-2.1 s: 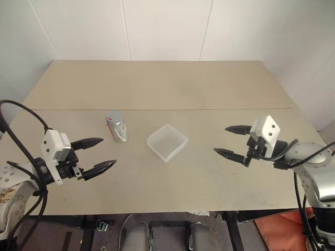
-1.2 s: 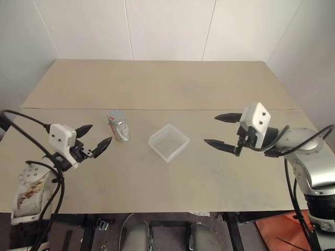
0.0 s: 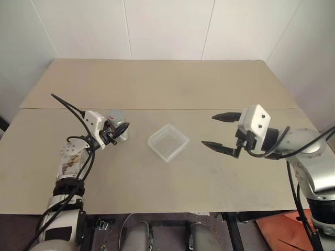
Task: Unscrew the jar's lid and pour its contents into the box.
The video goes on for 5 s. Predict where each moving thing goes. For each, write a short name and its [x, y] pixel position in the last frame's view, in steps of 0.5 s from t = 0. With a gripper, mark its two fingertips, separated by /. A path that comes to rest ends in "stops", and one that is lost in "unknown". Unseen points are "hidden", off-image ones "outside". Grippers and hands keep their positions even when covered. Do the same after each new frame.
silver jar: [119, 128] [121, 120] [142, 120] [142, 122] [145, 130] [143, 126] [138, 123] [131, 121] [136, 122] [139, 121] [136, 121]
grey lid with red mark: [115, 116] [117, 104] [140, 104] [140, 106] [143, 114] [140, 109] [135, 106] [128, 105] [133, 105] [136, 104] [133, 104]
left gripper: [112, 117]/[129, 123] [126, 109]/[136, 121] [146, 109]/[153, 124] [146, 111]/[153, 126] [150, 118]/[157, 136] [147, 114]/[155, 131] [142, 111]/[150, 126] [136, 110]/[145, 124] [140, 110]/[149, 125] [143, 110]/[151, 124] [140, 110]/[148, 124]
right gripper: [211, 117]/[201, 141] [158, 92]/[148, 118] [140, 93]/[128, 114] [135, 97]/[130, 117] [128, 104]/[138, 131] [130, 93]/[127, 118] [136, 87]/[124, 110] [154, 86]/[144, 107] [152, 85]/[141, 107] [135, 89]/[125, 112] [141, 91]/[131, 114]

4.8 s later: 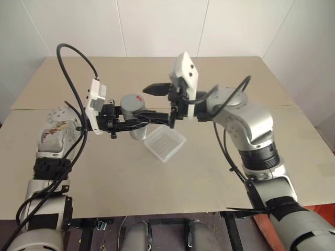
silver jar: [136, 120] [136, 121] [137, 121] [137, 122] [136, 122] [136, 123] [136, 123] [134, 122] [134, 114] [147, 97] [149, 93]
grey lid with red mark: [132, 104] [133, 104] [134, 105] [135, 106] [134, 106] [133, 107] [141, 104] [180, 91] [203, 136] [209, 149] [209, 150]
left gripper: [139, 109]/[148, 123] [140, 110]/[149, 124] [141, 110]/[150, 125] [141, 111]/[150, 126] [141, 111]/[150, 126] [140, 111]/[149, 126] [140, 112]/[149, 126] [139, 112]/[148, 126] [138, 106]/[149, 118] [150, 93]/[160, 94] [152, 89]/[161, 86]
right gripper: [142, 91]/[132, 114] [139, 90]/[129, 114] [137, 89]/[126, 113] [137, 90]/[126, 115] [143, 91]/[133, 117] [143, 92]/[135, 118] [139, 91]/[130, 114] [177, 83]/[169, 97] [201, 129]/[192, 139] [198, 131]/[189, 148] [194, 124]/[185, 143]

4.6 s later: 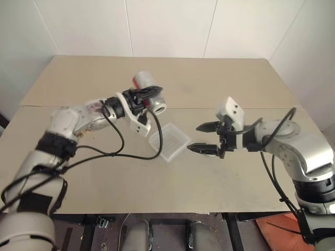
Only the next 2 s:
silver jar: [150, 93] [149, 93] [149, 93] [135, 115] [131, 126]
left gripper: [153, 90]/[163, 88] [151, 89]/[161, 86] [150, 88]/[159, 83] [131, 107]/[145, 108] [122, 117]/[142, 122]
right gripper: [196, 129]/[187, 147] [193, 123]/[184, 142] [191, 118]/[181, 137] [194, 115]/[183, 133] [196, 113]/[185, 130]

